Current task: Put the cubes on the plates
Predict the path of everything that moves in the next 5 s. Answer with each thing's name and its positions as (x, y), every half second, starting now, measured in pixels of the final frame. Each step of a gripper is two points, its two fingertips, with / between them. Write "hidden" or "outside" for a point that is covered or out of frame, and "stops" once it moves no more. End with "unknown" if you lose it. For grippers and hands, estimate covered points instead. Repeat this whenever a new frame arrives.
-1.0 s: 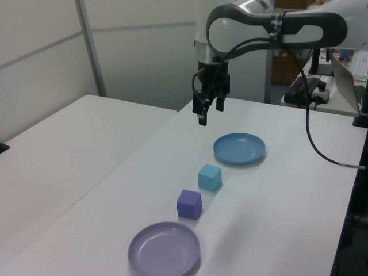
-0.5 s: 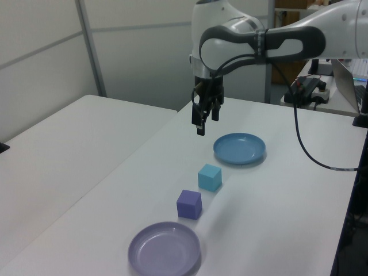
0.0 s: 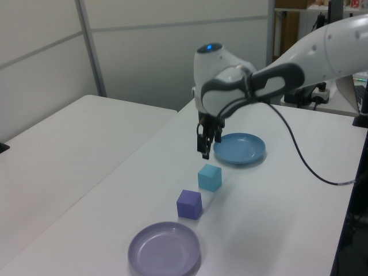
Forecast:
light blue cube: (210, 178) (210, 178) (210, 178) (209, 179) (210, 179) (210, 178) (208, 166) (241, 137) (240, 145) stops
gripper: (218, 141)/(207, 157) (217, 155)/(207, 172) (217, 158)/(207, 175) (219, 158)/(208, 175) (220, 160)/(209, 176) (221, 170)/(212, 184) (218, 161)/(211, 171) (252, 135)/(243, 142) (251, 130)/(239, 140) (226, 135)/(214, 147) (203, 170)/(193, 185)

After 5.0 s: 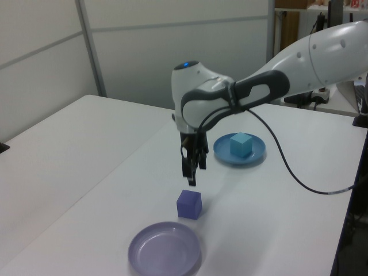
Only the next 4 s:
purple cube: (189, 205) (189, 205) (189, 204) (188, 202) (174, 221) (167, 236) stops
gripper: (203, 170)/(193, 185) (196, 189)/(186, 206) (194, 195)/(186, 210) (194, 191)/(188, 202) (175, 212)/(168, 226) (172, 224)/(164, 239) (170, 193)/(156, 215) (214, 130)/(198, 146) (227, 114)/(211, 128)

